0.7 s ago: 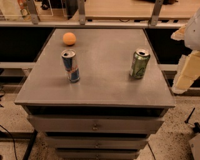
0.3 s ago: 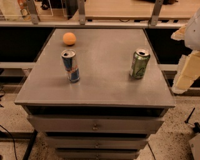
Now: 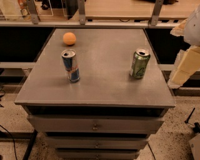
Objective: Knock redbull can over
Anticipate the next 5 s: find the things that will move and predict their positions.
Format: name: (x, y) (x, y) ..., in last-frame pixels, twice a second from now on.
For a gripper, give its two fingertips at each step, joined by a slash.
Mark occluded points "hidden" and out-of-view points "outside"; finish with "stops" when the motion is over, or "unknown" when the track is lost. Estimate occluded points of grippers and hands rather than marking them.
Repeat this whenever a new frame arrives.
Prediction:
robot gripper with yellow fingers: (171, 86)/(172, 32) (155, 71)/(159, 20) (131, 63)/(137, 16) (131, 63)/(137, 15) (118, 65)/(125, 19) (98, 70)/(107, 25) (88, 72)/(100, 27) (85, 73)/(98, 28) (80, 75)/(97, 35) (77, 78)/(95, 41) (73, 78)/(92, 44)

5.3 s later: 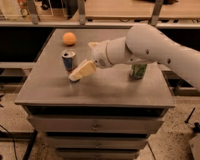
blue and silver Red Bull can: (71, 66) (71, 66) (71, 66) (73, 62) (74, 58) (75, 56) (82, 64) (91, 71) (94, 75) (92, 75) (91, 75)
robot gripper with yellow fingers: (71, 78)/(89, 45) (66, 76)/(82, 46) (65, 69)/(72, 52) (66, 65)/(73, 51) (68, 61)/(73, 49) (68, 59)/(72, 48) (75, 68)/(78, 57) (84, 76)/(85, 65) (87, 81)/(88, 70) (83, 85)/(86, 62) (80, 89)/(84, 54)

